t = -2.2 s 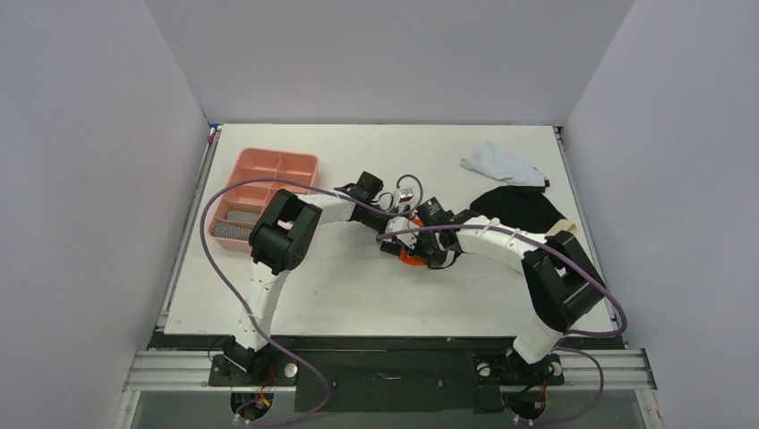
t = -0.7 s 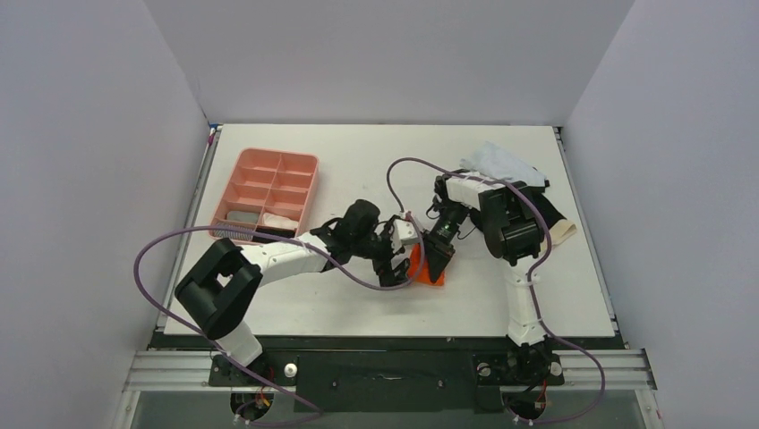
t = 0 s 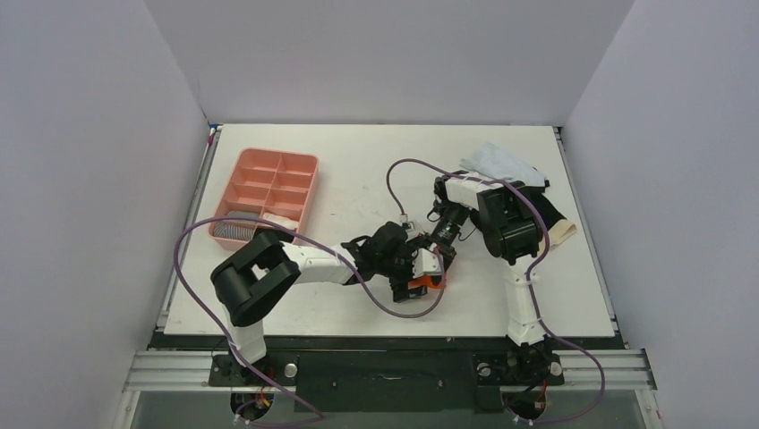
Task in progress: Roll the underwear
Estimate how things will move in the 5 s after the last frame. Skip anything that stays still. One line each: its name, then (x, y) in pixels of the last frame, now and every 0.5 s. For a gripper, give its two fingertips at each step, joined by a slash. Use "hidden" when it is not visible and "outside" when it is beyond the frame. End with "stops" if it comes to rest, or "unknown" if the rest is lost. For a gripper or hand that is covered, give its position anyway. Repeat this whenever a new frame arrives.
robot's left gripper: (420, 266)/(421, 296) (427, 278)/(427, 281) (430, 277)/(430, 278) (427, 272)/(427, 273) (432, 269)/(433, 270) (431, 268)/(432, 268) (431, 268)/(432, 267) (431, 268)/(432, 268) (430, 268)/(431, 267) (420, 265)/(428, 259) (398, 255)/(407, 249)
robot's right gripper: (434, 288)/(434, 287) (435, 289)/(435, 288) (443, 276)/(445, 274) (461, 259)/(465, 254) (468, 256)/(475, 250) (442, 263)/(448, 250) (435, 269)/(440, 253) (437, 276)/(441, 260) (439, 268)/(439, 266) stops

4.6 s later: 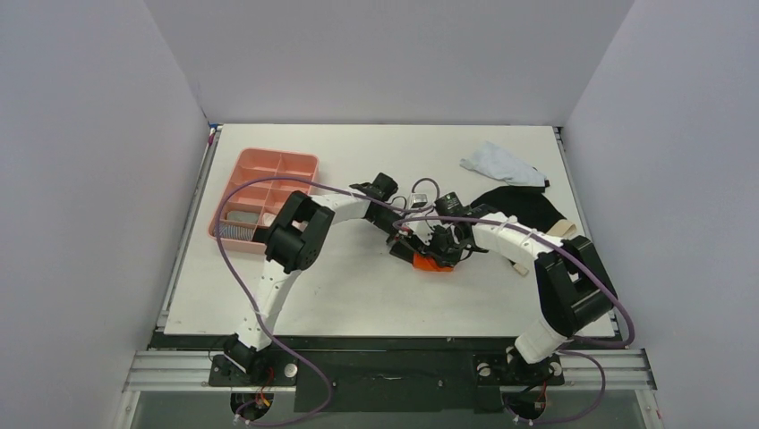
orange underwear: (434, 258) (434, 258) (436, 265) (442, 285) (440, 286) (441, 287) (441, 289) (442, 290) (444, 289) (448, 285) (453, 280)
robot's left gripper: (417, 263)/(426, 257) (390, 251)/(399, 247) (395, 248)/(406, 262) (418, 264)/(422, 293) (427, 268)/(429, 300) (427, 268)/(429, 300) (431, 268)/(431, 300) (433, 275)/(433, 302) (435, 286)/(435, 288) (442, 283)/(442, 285) (446, 280)/(446, 282)
robot's right gripper: (440, 266)/(440, 264) (439, 264)/(440, 263) (440, 280)/(440, 280) (444, 293)/(444, 293) (444, 294)/(444, 293) (443, 294)/(444, 294) (443, 294)/(444, 294) (443, 294)/(444, 294) (445, 293)/(446, 293) (453, 280)/(457, 278) (477, 257)/(481, 254)

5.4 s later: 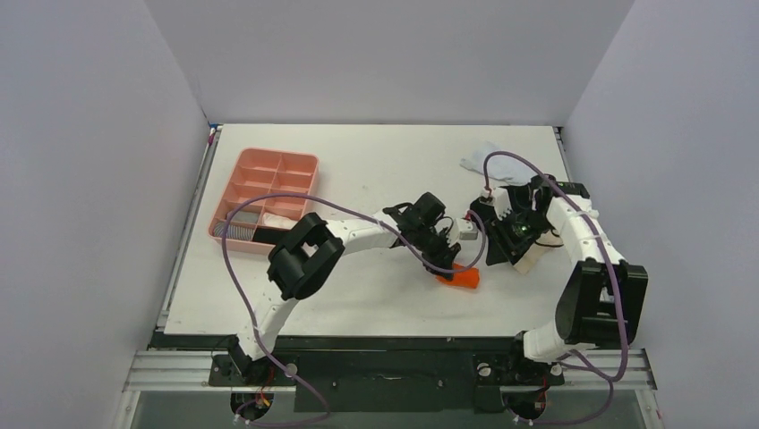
orange underwear: (458, 276) (459, 274) (459, 274) hidden hidden hidden (453, 269) (447, 262) (443, 260) stops
robot's left gripper: (451, 278)/(451, 279) (453, 276)/(453, 277) (453, 276)/(453, 277) (452, 276)/(453, 277) (452, 276)/(453, 277) (452, 276)/(452, 276) (440, 270)/(446, 271) (430, 263)/(440, 266) (426, 260)/(436, 265) (416, 251)/(427, 262) (394, 240)/(404, 254)
robot's right gripper: (487, 264)/(493, 259) (475, 272)/(483, 263) (459, 281)/(468, 265) (458, 281)/(465, 264) (464, 284)/(468, 270) (466, 280)/(467, 275) (464, 278)/(465, 275) (452, 269)/(454, 266) (450, 268)/(451, 264) (448, 267)/(449, 263) (443, 266)/(443, 263)

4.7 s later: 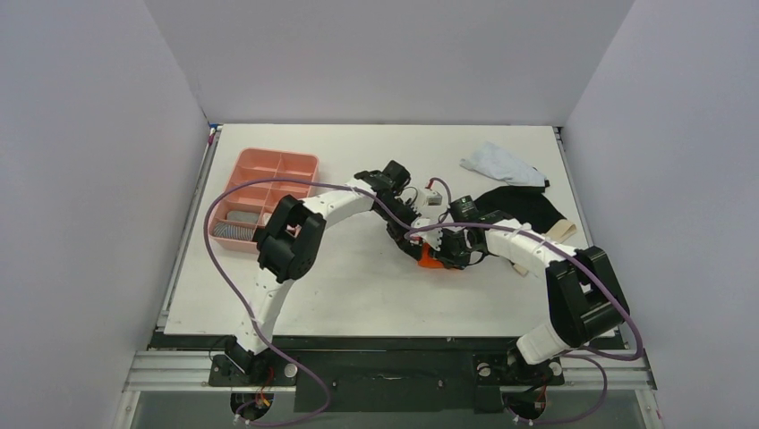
orange underwear: (441, 257) (445, 256) (446, 256) (449, 266) (451, 282) stops
robot's left gripper: (409, 245)/(419, 259) (354, 237)/(367, 247) (357, 237)/(370, 258) (405, 255)/(409, 287) (429, 259)/(431, 293) (432, 264)/(433, 296) (437, 262)/(438, 296) (440, 263)/(443, 296) stops
robot's right gripper: (447, 267)/(448, 264) (452, 269)/(454, 266) (452, 268)/(454, 266) (454, 281)/(455, 279) (454, 291)/(456, 289) (454, 292)/(456, 291) stops

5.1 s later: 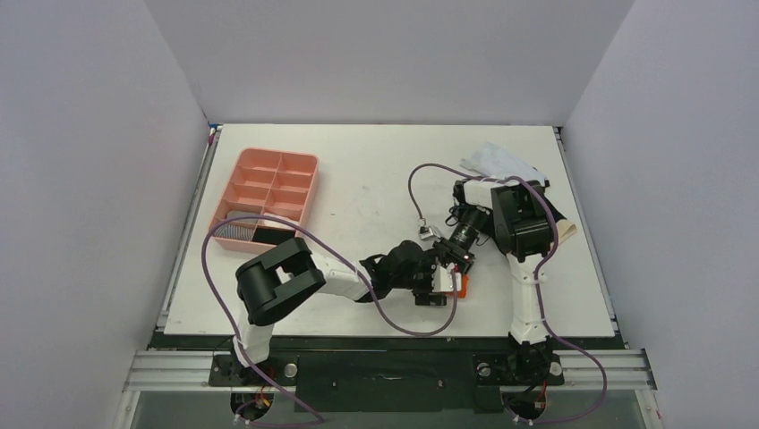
orange underwear: (452, 286) (454, 283) (454, 283) (448, 282) (431, 276) (411, 261) (365, 217) (286, 168) (270, 171) (266, 178) (261, 183)
robot's left gripper: (443, 266)/(443, 294) (446, 268)/(447, 290) (445, 278)/(445, 285) (438, 275)/(438, 283) (427, 271)/(427, 279) (399, 258)/(400, 266) (362, 209)/(365, 216) (272, 169)/(276, 176) (250, 177)/(253, 184) (250, 172)/(251, 180) (254, 180)/(255, 188)
robot's right gripper: (450, 293)/(451, 293) (453, 291)/(454, 291) (453, 293)/(454, 293) (446, 289)/(451, 288) (444, 278)/(453, 274) (452, 250)/(462, 243) (453, 252)/(463, 245) (451, 254)/(460, 247) (449, 256)/(458, 249) (449, 247)/(460, 237) (453, 245)/(465, 234)

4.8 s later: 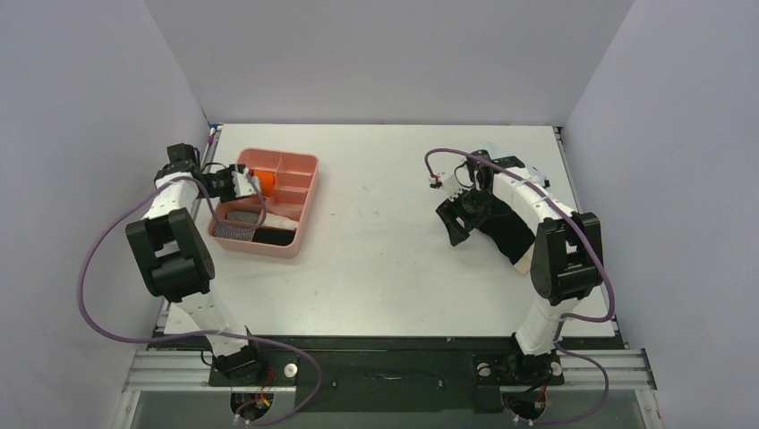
orange underwear: (263, 182) (257, 184) (254, 189) (255, 190) (255, 192) (255, 194) (254, 194) (252, 194) stops
robot's left gripper: (254, 180)/(255, 187) (251, 181)/(252, 188) (246, 185)/(246, 193) (248, 187)/(248, 194) (249, 190)/(248, 197) (251, 194)/(250, 201) (251, 186)/(249, 202) (251, 183)/(248, 202) (248, 180)/(245, 201) stops

